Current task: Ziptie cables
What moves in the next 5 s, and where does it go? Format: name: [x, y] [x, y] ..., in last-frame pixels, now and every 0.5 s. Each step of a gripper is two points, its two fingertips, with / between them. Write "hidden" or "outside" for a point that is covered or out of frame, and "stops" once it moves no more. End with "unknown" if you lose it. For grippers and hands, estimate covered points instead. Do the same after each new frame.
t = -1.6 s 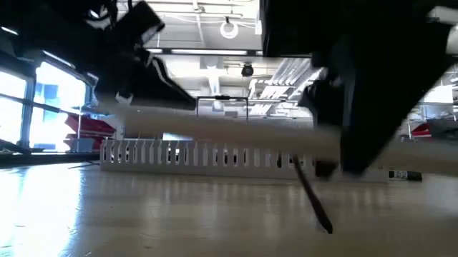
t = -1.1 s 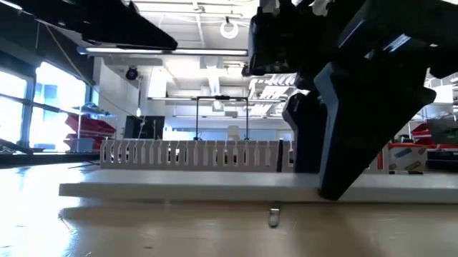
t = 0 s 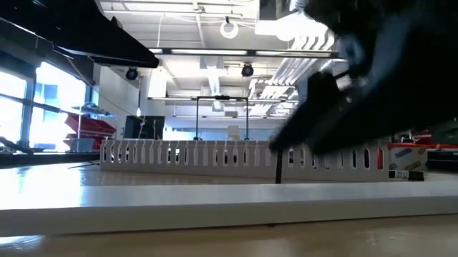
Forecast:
long white duct cover: [265, 204] [265, 204] [268, 196] [283, 155] [299, 113] [302, 85] [269, 90] [231, 107] [230, 111] stops
black zip tie: [278, 180] [278, 180] [279, 174] [285, 146] [291, 117] [294, 93] [293, 81] stops
robot's left gripper: [159, 62]/[155, 58] [159, 67]/[155, 62] [158, 68]/[154, 62] [158, 68]/[154, 62] [159, 65]/[155, 58] [165, 18]/[165, 18] [149, 38]/[149, 38] [142, 70]/[142, 70] [141, 107]/[141, 107] [142, 113]/[142, 113] [140, 128]/[140, 128]
robot's right gripper: [305, 157]/[269, 153] [353, 166]/[292, 154] outside/[292, 217] outside/[302, 242] [324, 190]/[303, 178] [272, 52]/[268, 65] [200, 84]/[209, 94] [178, 119]/[190, 123] [180, 121]/[193, 126] [177, 119]/[190, 125] [180, 122]/[193, 128]

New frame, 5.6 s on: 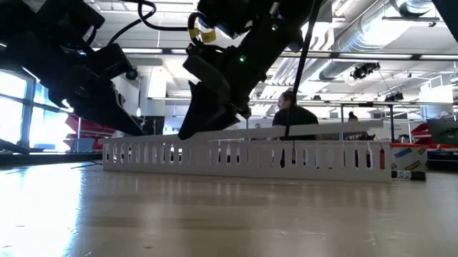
long white duct cover: [240, 134] [240, 139] [235, 136] [247, 124] [228, 118] [228, 122] [228, 126] [228, 131] [223, 128] [225, 129] [227, 131]
white slotted cable duct: [246, 159] [245, 158] [238, 158] [234, 158] [232, 158] [233, 158] [233, 158] stops
black zip tie: [298, 79] [337, 143] [386, 175] [358, 74] [346, 66] [346, 67] [345, 67] [345, 68] [346, 69] stops
bundle of thin dark cables: [218, 166] [217, 165] [210, 166] [202, 166] [200, 166] [201, 166] [202, 166] [203, 166] [202, 166] [203, 166] [206, 166]
black marker: [400, 175] [398, 171] [391, 172] stops
robot's left gripper: [143, 135]/[143, 135] [138, 143]/[138, 143] [159, 90]/[159, 90] [159, 89]/[159, 89] [137, 80]/[137, 80] [131, 106]/[131, 106] [130, 119]/[130, 119] [130, 124]/[130, 124] [133, 122]/[133, 122] [133, 134]/[133, 134] [134, 141]/[134, 141]
robot's right gripper: [183, 139]/[196, 142] [186, 150]/[197, 150] [183, 138]/[192, 139] [205, 133]/[209, 130] [183, 119]/[190, 120] [178, 124]/[186, 129] [179, 132]/[187, 135] [186, 133]/[194, 136] [180, 129]/[188, 133] [182, 132]/[190, 136] [184, 134]/[192, 138]

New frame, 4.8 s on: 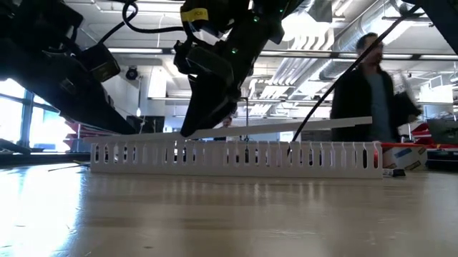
long white duct cover: [228, 131] [226, 131] [230, 131] [232, 128] [232, 131] [236, 133] [241, 136] [230, 123] [208, 92] [209, 104] [211, 116]
white slotted cable duct: [236, 158] [238, 158] [239, 158] [240, 158] [241, 158] [245, 158] [240, 159] [222, 159] [216, 158] stops
black zip tie: [348, 71] [349, 71] [349, 70] [348, 68] [346, 68] [348, 69] [351, 140] [383, 128] [383, 95] stops
bundle of thin dark cables: [205, 166] [207, 166] [209, 166] [211, 166] [212, 166] [215, 166] [209, 167] [182, 168] [176, 168] stops
robot's left gripper: [134, 140]/[134, 140] [151, 108]/[151, 108] [155, 114]/[155, 114] [155, 114]/[155, 114] [152, 131]/[152, 131] [158, 130]/[158, 130] [157, 116]/[157, 116] [153, 125]/[152, 125] [147, 98]/[147, 98] [128, 68]/[128, 68] [117, 106]/[117, 106]
robot's right gripper: [184, 133]/[191, 138] [183, 133]/[191, 136] [190, 136]/[197, 138] [190, 130]/[197, 132] [191, 134]/[198, 136] [190, 135]/[198, 137] [192, 144]/[198, 146] [220, 132]/[213, 134] [206, 98]/[201, 103] [203, 116]/[198, 120] [203, 116]/[198, 121]

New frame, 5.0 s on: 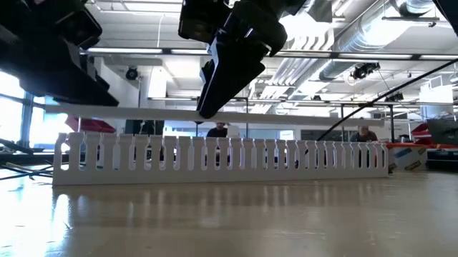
long white duct cover: [211, 116] [213, 136] [217, 134] [230, 124] [228, 127] [227, 132] [230, 135] [228, 137] [228, 133] stops
white slotted cable duct: [216, 158] [219, 159] [223, 159] [226, 158] stops
black zip tie: [381, 97] [379, 114] [379, 111] [379, 93] [379, 92] [380, 97] [382, 117] [385, 149] [380, 120] [378, 107] [379, 118]
bundle of thin dark cables: [176, 168] [179, 168] [183, 168] [187, 168] [187, 168] [188, 168] stops
robot's left gripper: [117, 106]/[117, 106] [116, 130]/[116, 130] [122, 127]/[122, 127] [121, 56]/[121, 56] [117, 103]/[117, 103] [122, 127]/[122, 127] [124, 143]/[124, 143] [133, 74]/[133, 74] [134, 69]/[134, 69] [129, 80]/[129, 80] [128, 90]/[128, 90]
robot's right gripper: [203, 116]/[198, 121] [205, 136]/[199, 138] [207, 135]/[202, 137] [212, 123]/[209, 128] [210, 130]/[206, 134] [211, 131]/[207, 135] [213, 138]/[209, 142] [211, 140]/[207, 142] [210, 127]/[207, 129] [208, 133]/[206, 137] [210, 133]/[207, 137]

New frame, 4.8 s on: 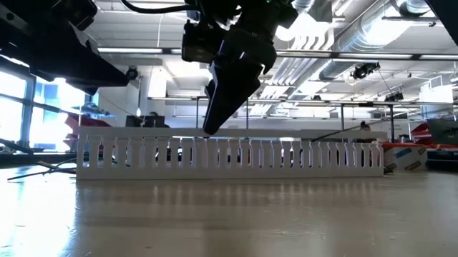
long white duct cover: [229, 133] [229, 133] [229, 132] [235, 128] [235, 123] [235, 139] [235, 145] [235, 145] [236, 144] [239, 138] [236, 122]
white slotted cable duct: [228, 158] [228, 158] [228, 158] [233, 158] [233, 158] [235, 158] [236, 158] [236, 158] [237, 158] [239, 158] [240, 158]
black zip tie: [379, 121] [379, 112] [379, 119] [381, 104] [381, 99] [375, 104] [373, 88] [375, 82] [377, 87] [379, 86] [382, 93]
bundle of thin dark cables: [191, 168] [191, 168] [191, 168] [198, 168] [198, 168] [201, 168] [202, 168] stops
black marker: [384, 170] [384, 170] [384, 170] [386, 170] [386, 170] [388, 170] [389, 170] [389, 170] [390, 170] [391, 170] [394, 170]
robot's left gripper: [128, 81]/[128, 81] [130, 117]/[130, 117] [132, 122]/[132, 122] [134, 123]/[134, 123] [135, 124]/[135, 124] [133, 126]/[133, 126] [101, 95]/[101, 95] [54, 158]/[44, 162] [102, 156]/[94, 163] [123, 140]/[123, 140] [121, 71]/[121, 71]
robot's right gripper: [208, 132]/[205, 136] [210, 133]/[208, 137] [210, 132]/[207, 137] [214, 127]/[212, 135] [215, 122]/[212, 130] [214, 120]/[211, 128] [207, 119]/[202, 124] [220, 132]/[217, 129] [224, 130]/[222, 125] [224, 128]/[222, 122] [223, 51]/[218, 56]

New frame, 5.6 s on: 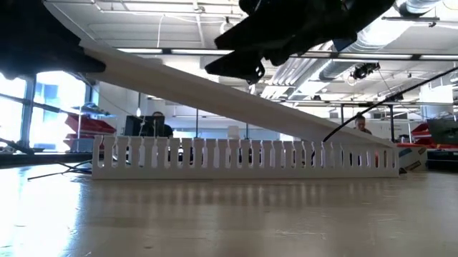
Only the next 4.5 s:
long white duct cover: [233, 104] [234, 104] [236, 105] [239, 104] [243, 103] [246, 104] [244, 115] [243, 120] stops
black zip tie: [385, 101] [386, 104] [388, 107] [388, 104] [388, 97] [387, 91] stops
robot's left gripper: [106, 62]/[106, 62] [110, 67]/[110, 67] [109, 69]/[109, 69] [110, 66]/[108, 69] outside [85, 40]/[85, 40] [114, 77]/[114, 77] [123, 99]/[123, 99] [121, 126]/[121, 126] [123, 129]/[123, 129]
robot's right gripper: [213, 50]/[206, 73] [241, 110]/[224, 131] [239, 107]/[224, 126] [234, 107]/[225, 120] [235, 100]/[232, 107] [227, 117]/[225, 124] [227, 126]/[224, 131] [228, 130]/[224, 135] stops

